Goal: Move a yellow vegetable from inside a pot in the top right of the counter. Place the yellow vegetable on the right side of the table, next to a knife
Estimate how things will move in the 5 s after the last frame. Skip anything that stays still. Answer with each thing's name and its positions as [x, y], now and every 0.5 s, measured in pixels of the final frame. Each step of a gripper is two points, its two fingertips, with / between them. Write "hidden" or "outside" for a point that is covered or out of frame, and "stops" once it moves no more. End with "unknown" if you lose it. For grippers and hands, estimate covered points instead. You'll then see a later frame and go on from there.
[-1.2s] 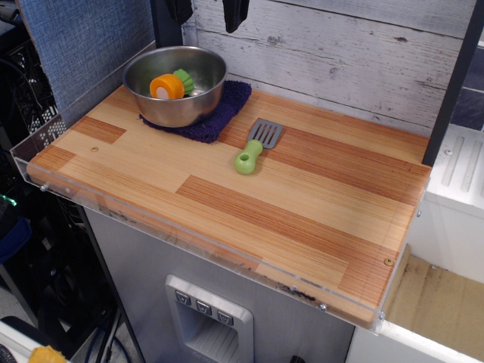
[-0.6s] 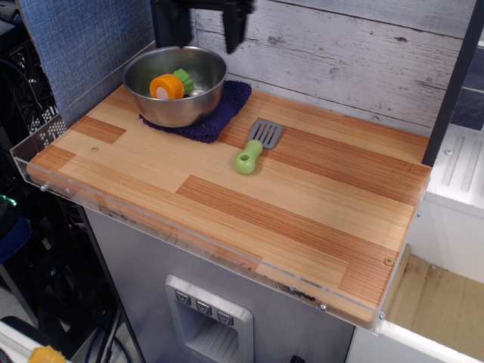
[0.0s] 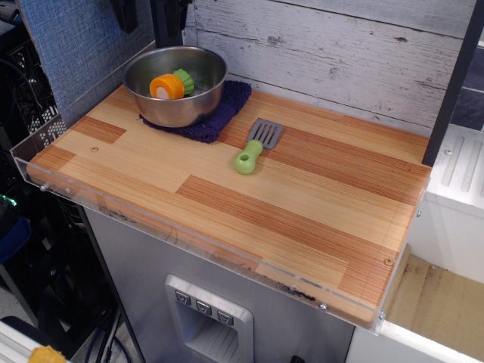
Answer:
orange toy carrot with green top: [172, 85] [172, 85] [172, 85] [175, 84] [180, 84] [180, 81] [168, 55] [179, 28] [223, 49] [277, 109] [298, 137]
black robot gripper: [129, 31]/[173, 37] [139, 50]/[183, 56] [137, 56]/[181, 62] [143, 70]/[186, 76] [153, 90]/[197, 96] [157, 95]/[198, 101] [148, 69]/[185, 74] [157, 42]/[198, 47] [197, 65]/[244, 71] [251, 127]/[299, 134] [273, 154]/[319, 163]

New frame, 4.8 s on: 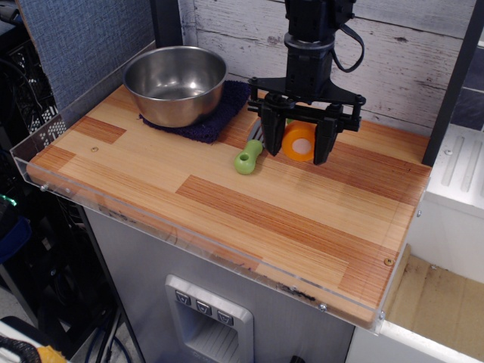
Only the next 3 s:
orange toy carrot with green top: [298, 138] [299, 136] [300, 135] [305, 139] [312, 145] [325, 153] [362, 165]
black robot gripper: [273, 154]/[319, 163] [273, 153]/[319, 162] [272, 151]/[320, 160] [273, 153]/[323, 162] [273, 157]/[328, 166] [263, 143]/[322, 151] [210, 57]/[266, 61]

